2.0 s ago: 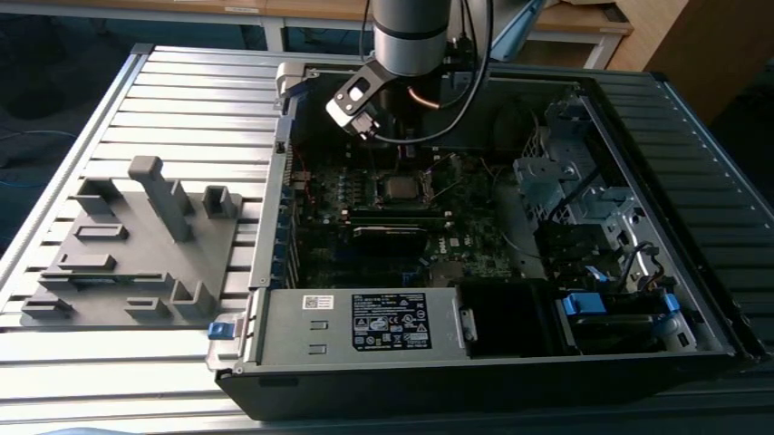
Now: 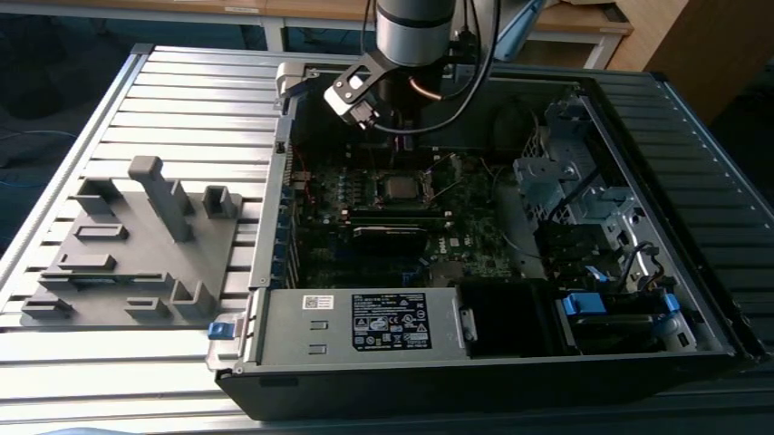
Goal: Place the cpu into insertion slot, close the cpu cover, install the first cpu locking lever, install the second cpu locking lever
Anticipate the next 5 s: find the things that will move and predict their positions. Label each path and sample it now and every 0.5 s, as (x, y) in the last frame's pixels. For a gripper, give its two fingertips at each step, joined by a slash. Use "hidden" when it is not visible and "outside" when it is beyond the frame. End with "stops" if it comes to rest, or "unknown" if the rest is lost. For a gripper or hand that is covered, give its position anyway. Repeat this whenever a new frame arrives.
gripper: (402, 168)/(402, 168) (402, 165)/(402, 165) (402, 164)/(402, 163) (403, 164)/(402, 163) (405, 164)/(405, 163) (410, 164)/(410, 163) (416, 164)/(416, 163) (422, 164)/(422, 163) stops

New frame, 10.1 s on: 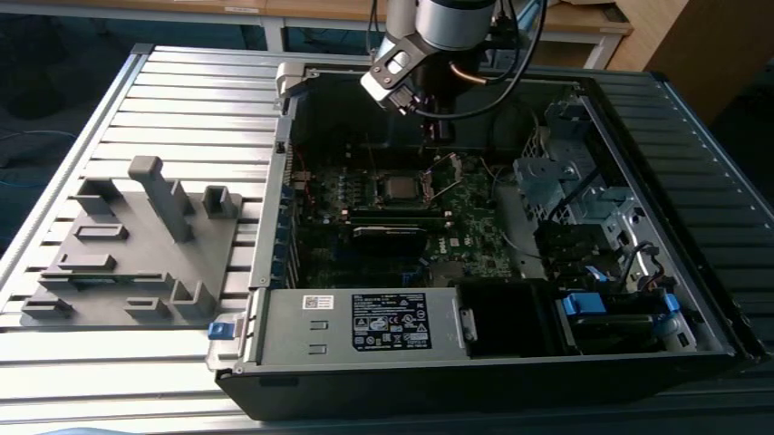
gripper: (430, 158)/(430, 158) (430, 158)/(430, 158) (433, 158)/(433, 158) (436, 158)/(436, 158) (442, 158)/(442, 158) (448, 158)/(448, 158) (454, 158)/(454, 158) (460, 158)/(460, 157) (467, 158)/(467, 157) (473, 157)/(473, 157) (477, 158)/(476, 158)

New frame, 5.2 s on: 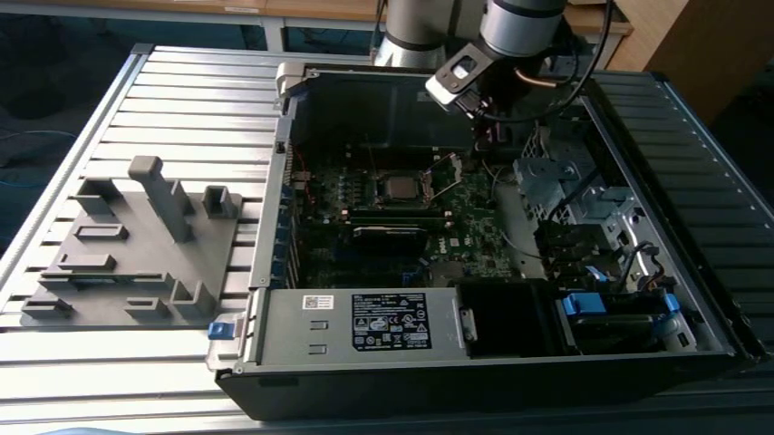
gripper: (477, 159)/(477, 158) (476, 161)/(476, 161) (475, 164)/(475, 163) (475, 164)/(475, 164) (475, 166)/(475, 166) (474, 169)/(474, 169) (473, 169)/(473, 169) (471, 169)/(471, 169) (469, 169)/(469, 169) (460, 169)/(460, 169) (450, 169)/(450, 169)

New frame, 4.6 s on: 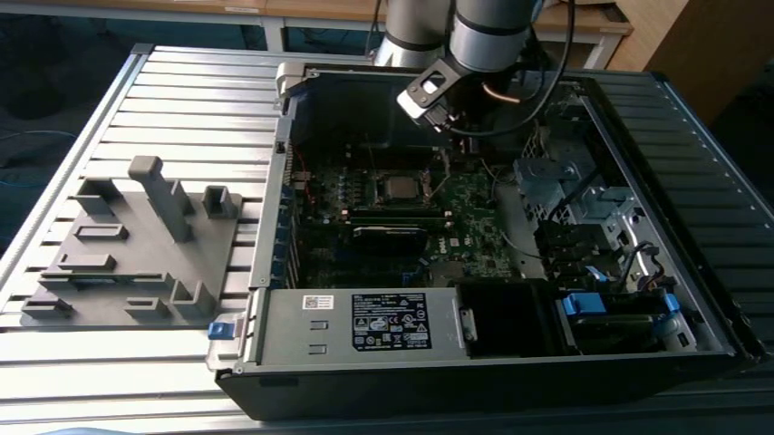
metal CPU socket cover: (437, 172) (431, 171) (418, 176) (402, 187) stops
gripper: (458, 169)/(458, 169) (448, 169)/(448, 169) (437, 169)/(437, 169) (422, 170)/(422, 170) (421, 170)/(421, 170) (421, 170)/(421, 170) (419, 170)/(419, 170) (416, 170)/(416, 170) stops

